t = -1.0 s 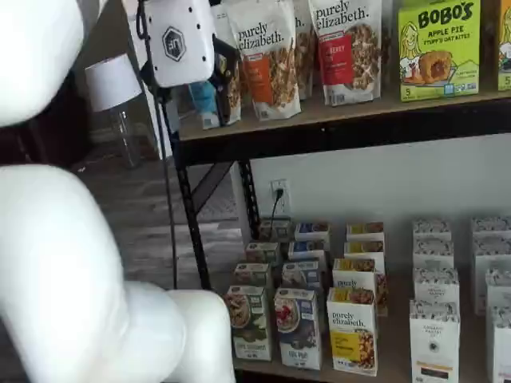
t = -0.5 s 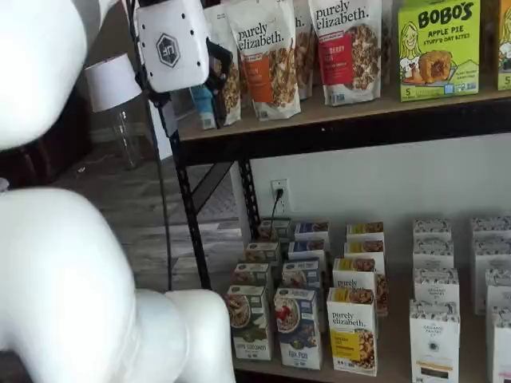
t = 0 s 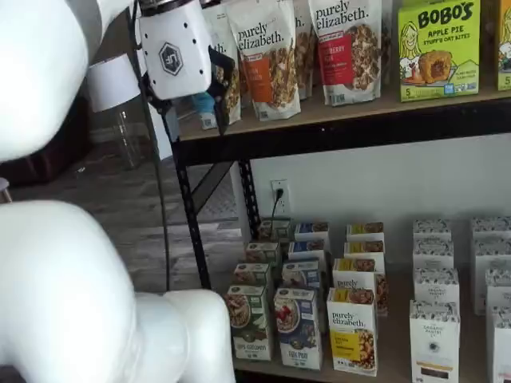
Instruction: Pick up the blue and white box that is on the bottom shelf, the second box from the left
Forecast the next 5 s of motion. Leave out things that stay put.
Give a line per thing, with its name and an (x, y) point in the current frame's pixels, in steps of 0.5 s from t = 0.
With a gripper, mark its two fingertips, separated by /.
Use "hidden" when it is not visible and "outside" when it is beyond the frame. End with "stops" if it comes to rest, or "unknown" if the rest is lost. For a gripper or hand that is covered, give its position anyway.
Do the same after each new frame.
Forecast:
gripper: (175, 133)/(221, 126) (184, 147)/(228, 141) (192, 170)/(235, 166) (203, 189)/(243, 185) (206, 214)/(245, 214) (209, 232)/(247, 233) (213, 251)/(250, 253) (223, 263)/(258, 264) (234, 269)/(268, 270) (237, 274)/(271, 276) (242, 275)/(275, 277)

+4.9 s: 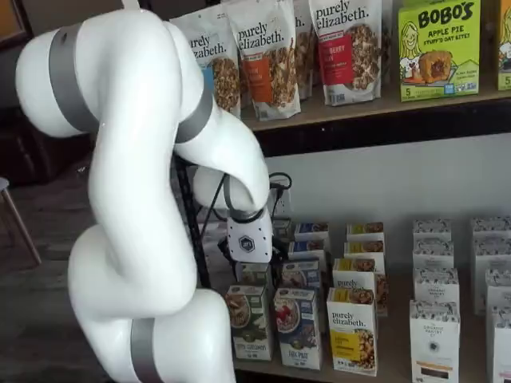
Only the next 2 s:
gripper: (242, 275)/(275, 278) (246, 273)/(278, 275) (250, 273)/(282, 275) (255, 283)/(287, 284) (261, 292)/(292, 294)

